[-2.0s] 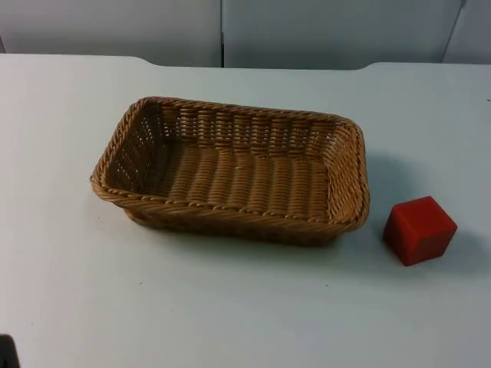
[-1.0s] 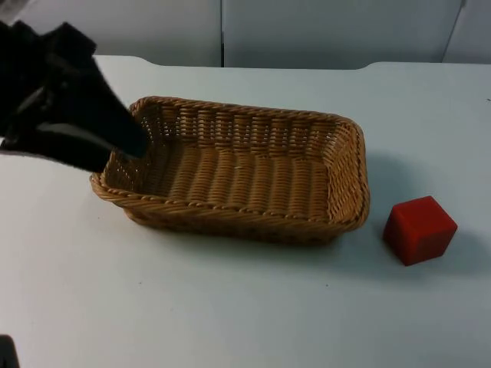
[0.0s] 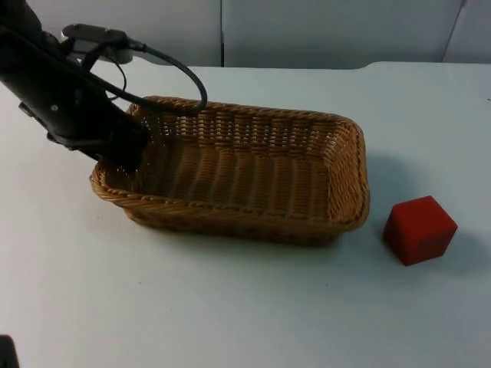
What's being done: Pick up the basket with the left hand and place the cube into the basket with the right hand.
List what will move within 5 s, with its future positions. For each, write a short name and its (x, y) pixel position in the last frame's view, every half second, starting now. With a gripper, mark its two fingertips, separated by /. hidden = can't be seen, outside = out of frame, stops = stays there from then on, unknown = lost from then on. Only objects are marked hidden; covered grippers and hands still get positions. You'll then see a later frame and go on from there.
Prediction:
brown wicker basket: (232, 170) (210, 158) (203, 140) (201, 121) (198, 101) (198, 101) (198, 101) (198, 101) (198, 101) (197, 100) (195, 97)
red cube: (420, 231) (420, 231) (420, 231) (420, 231) (420, 231) (420, 231) (420, 231) (420, 231) (448, 183) (477, 136) (377, 117)
left gripper: (130, 169)/(106, 161) (109, 128)/(88, 120) (100, 104)/(80, 97) (93, 84)/(74, 77) (87, 64)/(68, 58) (87, 64)/(68, 58) (87, 64)/(68, 58) (87, 64)/(68, 58) (87, 64)/(68, 58) stops
right gripper: outside outside outside outside outside outside outside (394, 177)/(480, 161) (424, 164)/(485, 144) (454, 151)/(489, 126) (355, 138)/(387, 108)

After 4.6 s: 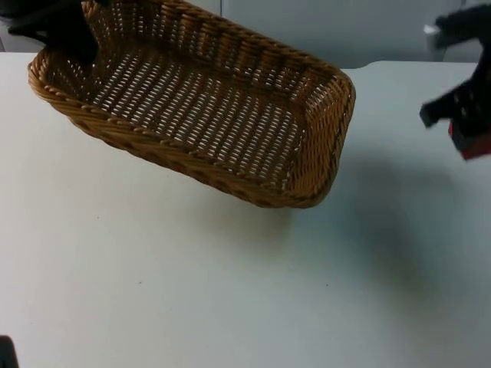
brown wicker basket: (197, 100) (194, 96) (192, 94) (192, 97) (191, 98) (206, 88) (232, 91) (239, 135) (247, 179) (243, 178) (239, 177)
red cube: (483, 127) (350, 115) (269, 117) (265, 139) (263, 153) (282, 132) (314, 118) (319, 162) (324, 205) (317, 204) (311, 204)
left gripper: (87, 64)/(68, 57) (87, 59)/(67, 54) (86, 57)/(66, 51) (86, 57)/(66, 51) (85, 57)/(65, 51) (99, 58)/(78, 53) (125, 75)/(99, 74) (140, 116)/(102, 121) (154, 157)/(105, 168) outside outside
right gripper: (460, 148)/(489, 123) (329, 135)/(361, 104) (250, 127)/(282, 94) outside outside outside outside outside outside outside outside

